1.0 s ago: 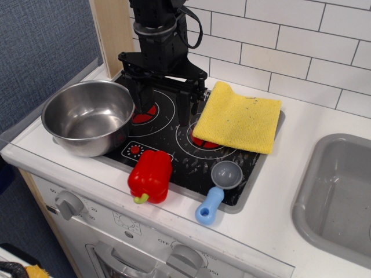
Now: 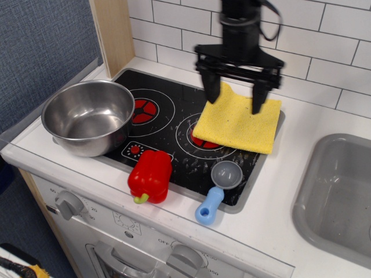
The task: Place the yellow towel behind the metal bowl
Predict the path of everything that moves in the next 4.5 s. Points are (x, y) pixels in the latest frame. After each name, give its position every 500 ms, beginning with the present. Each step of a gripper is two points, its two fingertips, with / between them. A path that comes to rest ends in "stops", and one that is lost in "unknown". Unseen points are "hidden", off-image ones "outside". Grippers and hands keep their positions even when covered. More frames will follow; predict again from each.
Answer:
yellow towel: (239, 120) (239, 120) (238, 119) (237, 118) (226, 103) (190, 95) (173, 87) (166, 85) (153, 80) (153, 82)
black robot gripper: (212, 103)/(256, 114) (220, 109)/(259, 119) (212, 113)/(248, 122) (214, 110)/(247, 121) (206, 94)/(236, 105) (171, 87)/(198, 96) (156, 78)/(179, 88) (148, 74)/(171, 84) (133, 58)/(158, 68) (131, 50)/(157, 61)

